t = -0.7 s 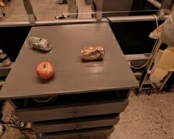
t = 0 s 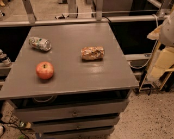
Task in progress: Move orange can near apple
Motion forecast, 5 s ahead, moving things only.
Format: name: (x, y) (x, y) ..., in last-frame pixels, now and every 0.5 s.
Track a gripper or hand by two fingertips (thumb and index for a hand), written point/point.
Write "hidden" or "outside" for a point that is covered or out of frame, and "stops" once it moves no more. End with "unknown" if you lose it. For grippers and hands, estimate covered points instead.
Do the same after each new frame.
orange can: (93, 53) (93, 53) (93, 53) (93, 53) (93, 53) (93, 53) (94, 50) (93, 48) (92, 46) (82, 49) (74, 53)
robot gripper: (150, 80)/(148, 37) (128, 70)/(126, 37) (110, 65)/(108, 36) (98, 63)/(96, 37) (93, 62)/(91, 40) (92, 59)/(90, 46) (93, 57)/(91, 44) (92, 55)/(90, 42) (91, 52)/(89, 39) (82, 56)/(79, 42) (74, 60)/(70, 46)

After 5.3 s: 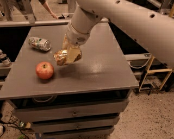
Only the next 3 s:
orange can: (68, 57) (65, 61) (64, 65) stops
robot gripper: (69, 63)/(64, 50) (65, 68)/(61, 54) (65, 71)/(60, 57) (65, 72)/(59, 57) (64, 73)/(59, 56) (67, 74)/(60, 53) (76, 75)/(64, 44)
human hand: (54, 18)/(58, 19) (42, 13)/(45, 13) (20, 11)/(23, 11) outside outside outside outside

